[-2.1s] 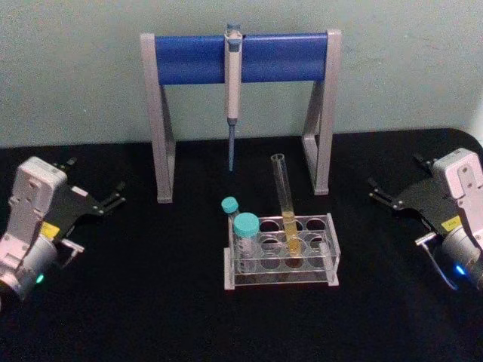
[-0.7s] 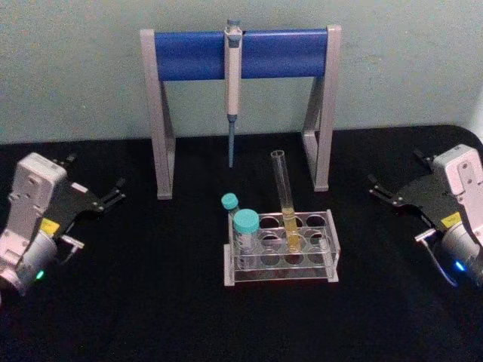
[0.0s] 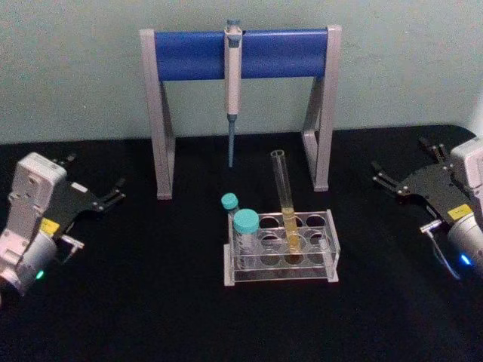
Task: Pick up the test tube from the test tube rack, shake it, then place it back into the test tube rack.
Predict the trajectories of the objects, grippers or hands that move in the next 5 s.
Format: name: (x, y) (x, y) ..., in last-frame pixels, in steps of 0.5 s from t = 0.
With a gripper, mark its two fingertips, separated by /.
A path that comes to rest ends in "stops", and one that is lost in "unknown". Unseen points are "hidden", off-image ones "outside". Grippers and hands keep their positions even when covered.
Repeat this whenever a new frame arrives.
robot's right gripper: (379, 171)/(423, 148) (353, 170)/(395, 141) (315, 194)/(350, 158) (292, 203)/(323, 168) (278, 202)/(309, 169) (272, 195)/(303, 165) (270, 197)/(301, 167) (269, 198)/(300, 168) (272, 194)/(297, 170) (280, 187)/(291, 176) (282, 186)/(290, 178)

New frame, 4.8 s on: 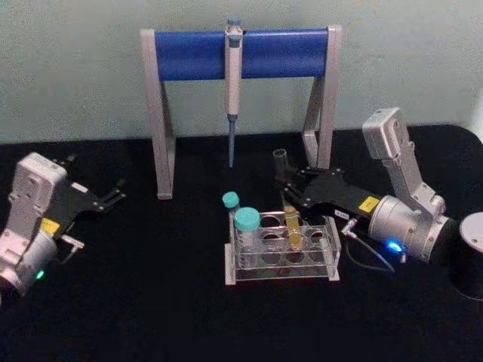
glass test tube with yellow liquid: (288, 199) (290, 195) (307, 146) (316, 135) (321, 130) (318, 139) (337, 165) (349, 149) (323, 154) (296, 158) (329, 171)
robot's right gripper: (282, 186)/(290, 178) (285, 182)/(292, 174) (309, 130)/(317, 124) (324, 113)/(333, 106) (323, 116)/(332, 109) (321, 124)/(329, 116) (338, 147)/(345, 139) (348, 133)/(356, 125) (312, 127)/(320, 119) (296, 145)/(302, 136) (325, 164)/(330, 155)

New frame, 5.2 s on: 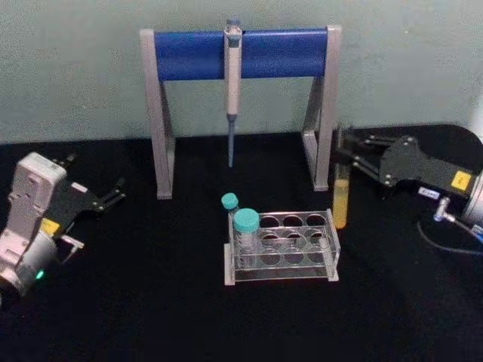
glass test tube with yellow liquid: (343, 176) (334, 146) (310, 144) (321, 154) (342, 166) (338, 145) (310, 145) (306, 157) (302, 166) (300, 169) (294, 181)
robot's right gripper: (340, 159)/(346, 150) (338, 128)/(345, 120) (307, 129)/(314, 120) (310, 149)/(316, 139) (342, 152)/(347, 143) (338, 126)/(345, 118) (311, 127)/(318, 119) (304, 143)/(310, 134) (303, 149)/(309, 141) (299, 156)/(305, 147) (294, 167)/(299, 159)

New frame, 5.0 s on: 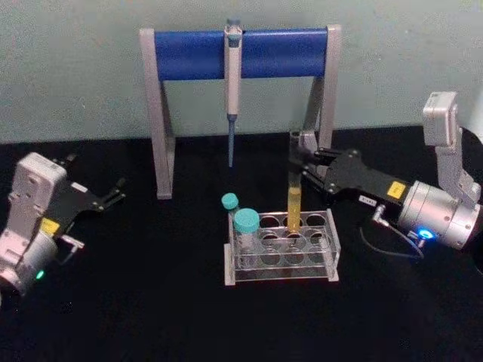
glass test tube with yellow liquid: (294, 181) (293, 191) (291, 200) (291, 203) (291, 206) (290, 206) (289, 204) stops
robot's right gripper: (294, 167)/(299, 159) (291, 180)/(297, 172) (289, 187)/(295, 179) (289, 192)/(294, 184) (289, 192)/(295, 185) (287, 193)/(295, 183) (281, 201)/(300, 175) (279, 204)/(303, 172) (318, 143)/(355, 117) (357, 165)/(403, 146) (357, 193)/(401, 176)

